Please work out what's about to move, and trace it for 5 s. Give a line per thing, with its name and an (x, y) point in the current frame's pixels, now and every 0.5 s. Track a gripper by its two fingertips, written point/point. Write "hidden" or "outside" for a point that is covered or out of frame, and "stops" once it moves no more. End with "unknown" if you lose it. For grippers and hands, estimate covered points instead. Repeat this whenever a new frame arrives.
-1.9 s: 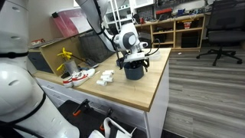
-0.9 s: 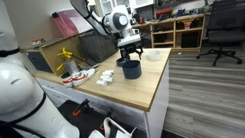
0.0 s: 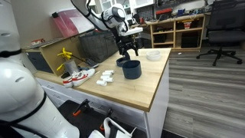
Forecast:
gripper: (137, 56)/(127, 60) (137, 58)/(127, 62) (135, 62)/(126, 66) (135, 61)/(127, 66) (134, 64)/(126, 68) (134, 65)/(127, 69) (134, 66)/(128, 70) (133, 68)/(128, 71) (133, 69)/(129, 73) (133, 73)/(131, 75) (133, 74)/(133, 74)

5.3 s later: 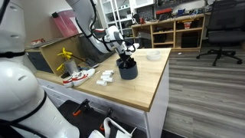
gripper: (134, 72)/(134, 72) (134, 69)/(132, 72) (134, 69)/(130, 73) (133, 70)/(130, 73) (131, 67)/(128, 70) (131, 67)/(127, 70) (130, 70)/(127, 71) (132, 69)/(127, 72) stops

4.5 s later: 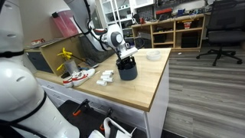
small white cylinder: hidden hidden hidden hidden (126, 62) (119, 61) (111, 67) (111, 74) stops
gripper: (133, 69)/(125, 73) (132, 70)/(126, 74) (131, 72)/(128, 74) (130, 72)/(128, 73) (128, 64)/(125, 65) (121, 59)/(119, 61) (114, 66)/(112, 67) (116, 74)/(114, 75) (116, 74)/(114, 76) (122, 65)/(117, 69) (126, 57)/(117, 61)

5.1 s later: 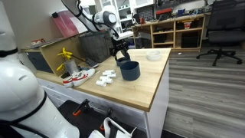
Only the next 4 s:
gripper: (126, 56)/(117, 60) (129, 54)/(119, 57) (138, 53)/(127, 55) (145, 55)/(135, 55) (139, 53)/(129, 53) (127, 53)/(117, 53) (116, 55)/(106, 56) (109, 55)/(99, 55) (102, 54)/(93, 55)

